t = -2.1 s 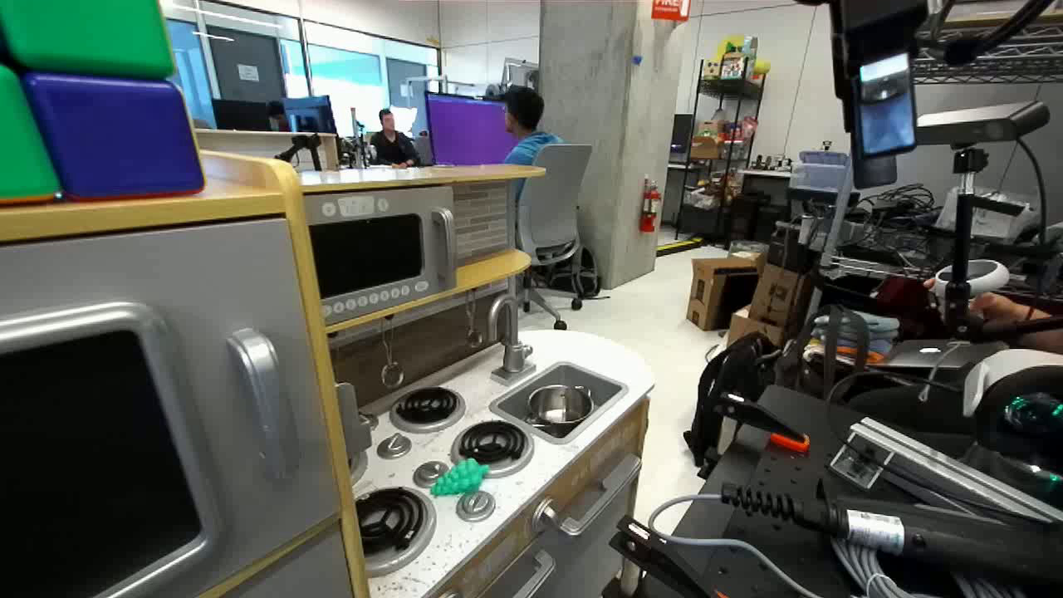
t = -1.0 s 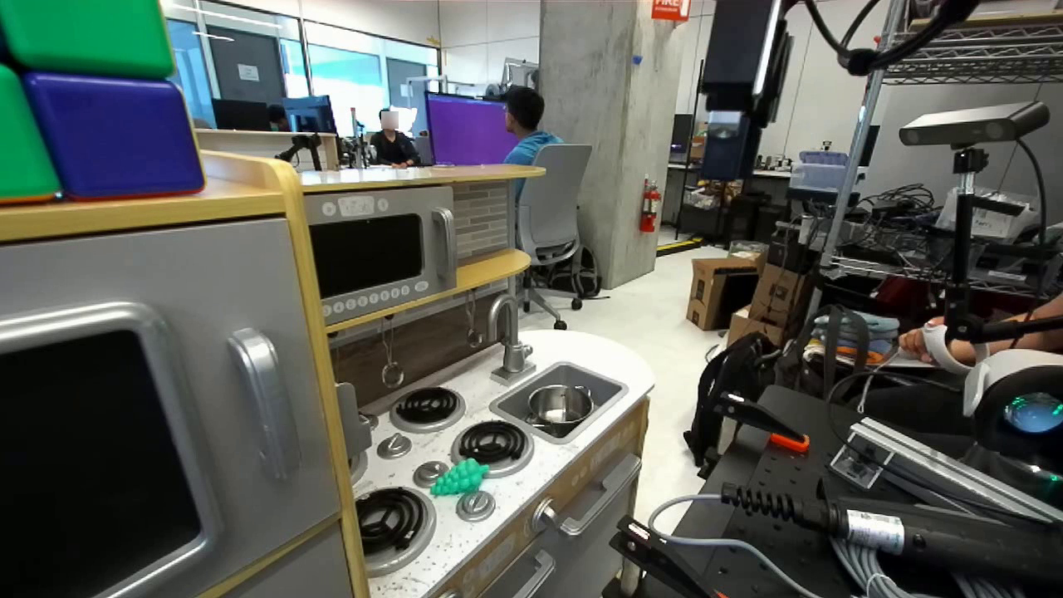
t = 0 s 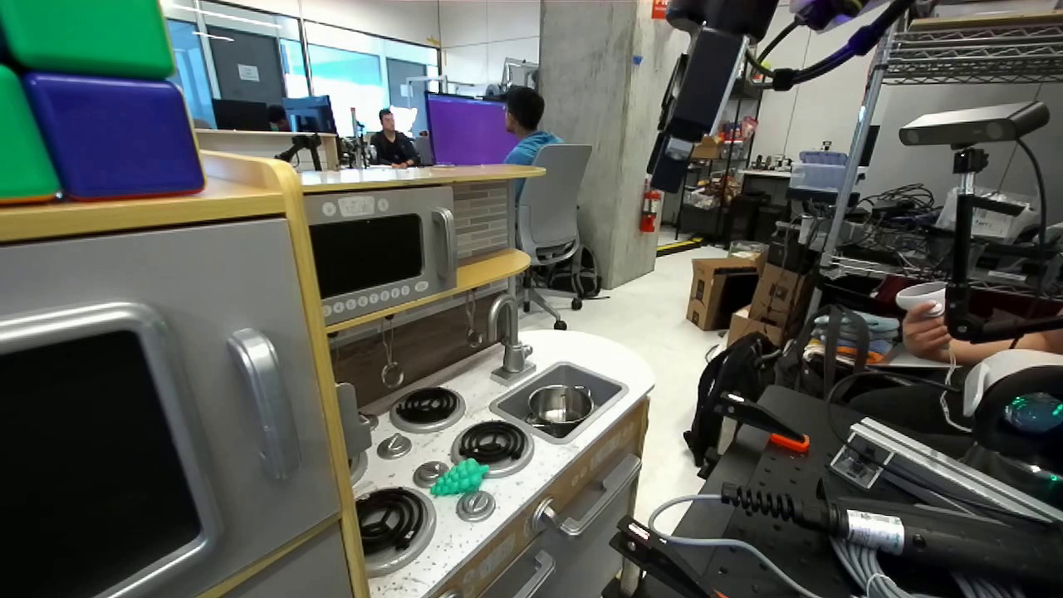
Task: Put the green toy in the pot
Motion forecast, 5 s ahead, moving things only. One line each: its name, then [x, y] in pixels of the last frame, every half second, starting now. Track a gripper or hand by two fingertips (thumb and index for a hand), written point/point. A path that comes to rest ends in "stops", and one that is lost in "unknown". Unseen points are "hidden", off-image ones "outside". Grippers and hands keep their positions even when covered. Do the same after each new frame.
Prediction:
operator's hand: [930, 306]/[905, 321] [909, 328]/[883, 339] [884, 354]/[859, 362] [841, 396]/[824, 404] [881, 355]/[853, 365] [916, 332]/[886, 340] [889, 386]/[860, 396] [887, 420]/[865, 429] [895, 404]/[871, 414] [940, 370]/[908, 377] [935, 383]/[903, 391]
gripper: [657, 175]/[662, 189] [642, 171]/[674, 178] [628, 183]/[650, 199] [575, 250]/[587, 276] [533, 289]/[534, 319] [530, 286]/[529, 317] [518, 327]/[513, 364] [484, 379]/[476, 419] [478, 402]/[478, 441] [462, 404]/[463, 445] [454, 447]/[457, 494]

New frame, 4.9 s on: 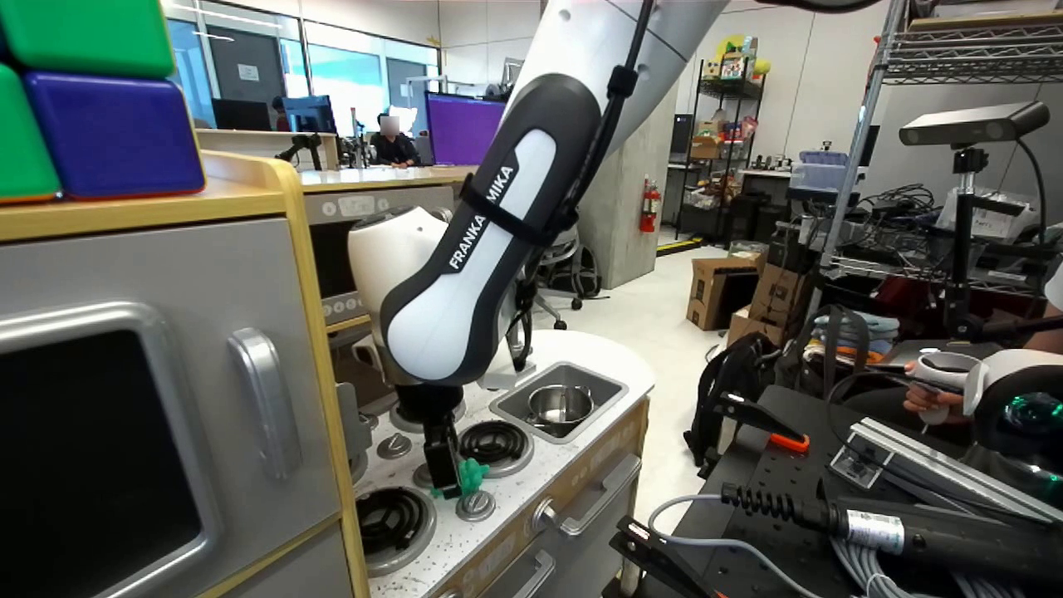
green toy grapes: [460, 478] [460, 478] [460, 478] [469, 469] [504, 436] [538, 406] [565, 389] [582, 390] [571, 379] [560, 384] [558, 395]
operator's hand: [938, 380]/[907, 390] [912, 399]/[880, 403] [897, 416]/[871, 423] [899, 403]/[873, 412] [928, 360]/[902, 370] [942, 331]/[916, 341] [910, 350]/[883, 358] [912, 351]/[886, 361] [892, 359]/[869, 368] [896, 368]/[871, 376] [905, 357]/[881, 364]
gripper: [451, 444]/[454, 491] [463, 438]/[463, 482] [467, 447]/[463, 493] [460, 459]/[455, 486] [470, 462]/[464, 479] [538, 402]/[532, 414] [559, 386]/[550, 397] [586, 392]/[572, 398] [573, 379]/[558, 383] [564, 388]/[548, 391] [574, 395]/[557, 398]

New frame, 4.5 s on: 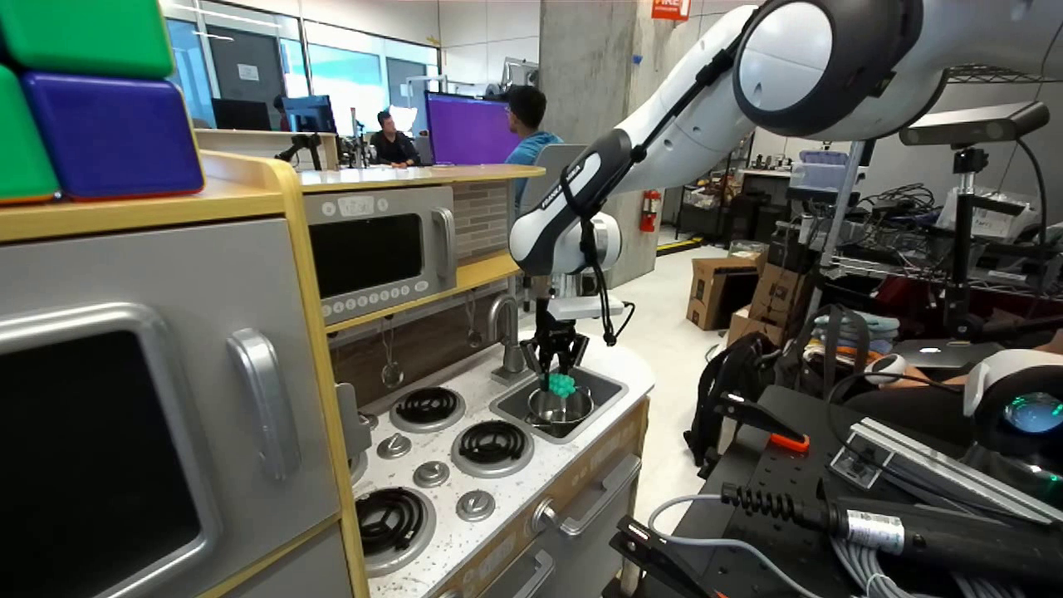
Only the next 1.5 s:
green toy grapes: [560, 384] [558, 394] [556, 405] [555, 415]
operator's hand: [895, 369]/[870, 377] [904, 357]/[880, 365] [913, 346]/[890, 352] [922, 336]/[899, 341]

